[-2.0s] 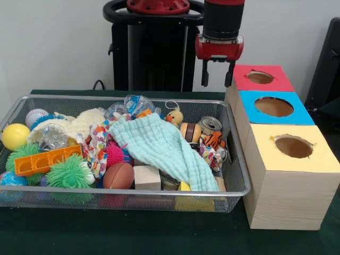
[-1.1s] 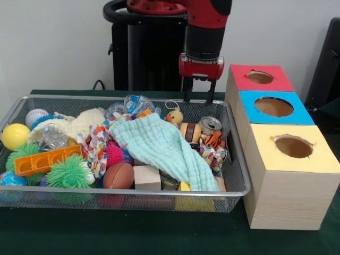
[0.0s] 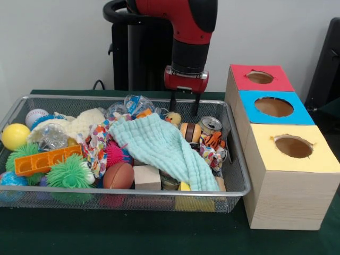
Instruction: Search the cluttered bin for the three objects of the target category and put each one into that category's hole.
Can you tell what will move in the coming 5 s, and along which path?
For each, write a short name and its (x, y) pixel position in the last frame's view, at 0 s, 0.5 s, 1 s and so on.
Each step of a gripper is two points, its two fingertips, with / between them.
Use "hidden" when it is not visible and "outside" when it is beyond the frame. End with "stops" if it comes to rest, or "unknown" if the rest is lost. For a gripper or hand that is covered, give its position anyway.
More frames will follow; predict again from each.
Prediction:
robot gripper: (172, 113)/(194, 115) (171, 113)/(193, 116) (172, 110)/(194, 113) (174, 102)/(196, 104) (172, 95)/(195, 97) (163, 101)/(187, 103) (157, 109)/(181, 113) (155, 120)/(179, 123) (155, 126)/(178, 130) (152, 131)/(176, 134) (154, 129)/(178, 133)

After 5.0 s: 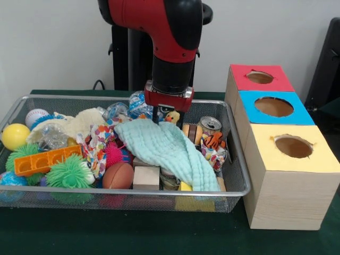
yellow plush duck: (172, 123) (172, 122) (173, 121) (173, 121) (172, 122) (171, 122) (172, 116) (177, 91) (193, 72) (233, 64) (250, 62)
robot gripper: (155, 129)/(178, 133) (159, 119)/(182, 123) (161, 115)/(185, 118) (163, 116)/(185, 119) (160, 122)/(182, 126) (164, 123)/(177, 125) (166, 116)/(179, 120) (172, 91)/(186, 94) (188, 75)/(203, 78) (226, 67)/(241, 68) (243, 64)/(258, 66)

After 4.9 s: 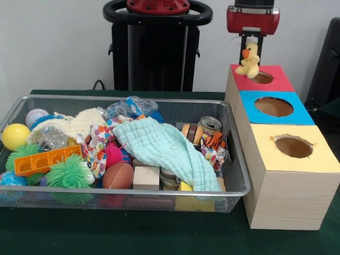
yellow plush duck: (249, 62) (253, 62) (249, 63) (256, 63) (265, 61) hidden hidden hidden hidden hidden hidden
robot gripper: (241, 64)/(257, 66) (246, 65)/(261, 66) (243, 66)/(257, 67) (249, 65)/(264, 66) (257, 63)/(273, 65) (254, 64)/(276, 65) (252, 63)/(276, 65) (246, 63)/(270, 65) (226, 67)/(251, 71) (203, 88)/(227, 95) (199, 110)/(223, 117)

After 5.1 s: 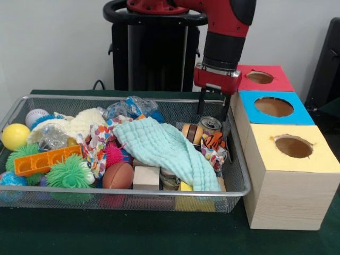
crushed metal can: (209, 128) (209, 128) (209, 128) (210, 126) (211, 122) (211, 121) (209, 122) (204, 124) stops
robot gripper: (199, 114)/(223, 121) (195, 125)/(217, 132) (196, 126)/(217, 133) (198, 126)/(218, 133) (199, 126)/(220, 133) (200, 128)/(221, 134) (205, 129)/(226, 135) (219, 128)/(241, 134) (220, 127)/(242, 133) (219, 132)/(241, 138) (218, 136)/(240, 142)

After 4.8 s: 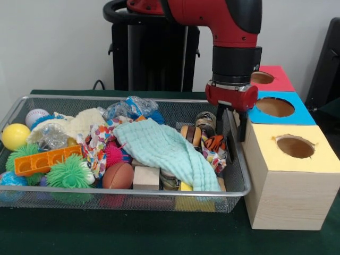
orange striped plush tiger: (215, 146) (214, 146) (212, 147) (210, 149) (208, 150) (208, 151) (209, 152) (214, 148) (223, 130) (227, 104) (230, 91)
colorful polka-dot cloth: (214, 158) (213, 158) (212, 159) (212, 160) (212, 161) (213, 162) (215, 162) (215, 160) (215, 147) (211, 125) (210, 111)
robot gripper: (219, 135)/(241, 141) (217, 137)/(239, 142) (213, 138)/(235, 144) (208, 142)/(230, 148) (202, 145)/(224, 151) (200, 148)/(218, 153) (201, 151)/(214, 155) (206, 145)/(216, 148) (214, 124)/(224, 127) (219, 97)/(229, 100) (222, 82)/(232, 85)

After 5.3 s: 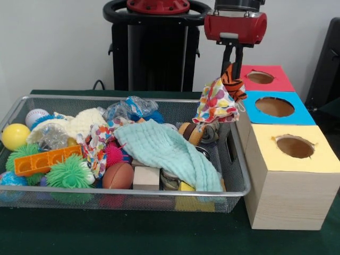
orange striped plush tiger: (233, 85) (183, 81) (145, 81) (143, 111) (151, 147) stops
colorful polka-dot cloth: (216, 106) (159, 100) (119, 101) (119, 119) (127, 138) stops
robot gripper: (225, 76)/(235, 79) (177, 71)/(186, 74) (139, 71)/(147, 75) (135, 83)/(148, 88) (142, 90)/(164, 97) (156, 89)/(178, 96) (170, 88)/(193, 94) (178, 91)/(202, 96) (178, 105)/(203, 110) (175, 116)/(201, 122) (172, 121)/(197, 126)

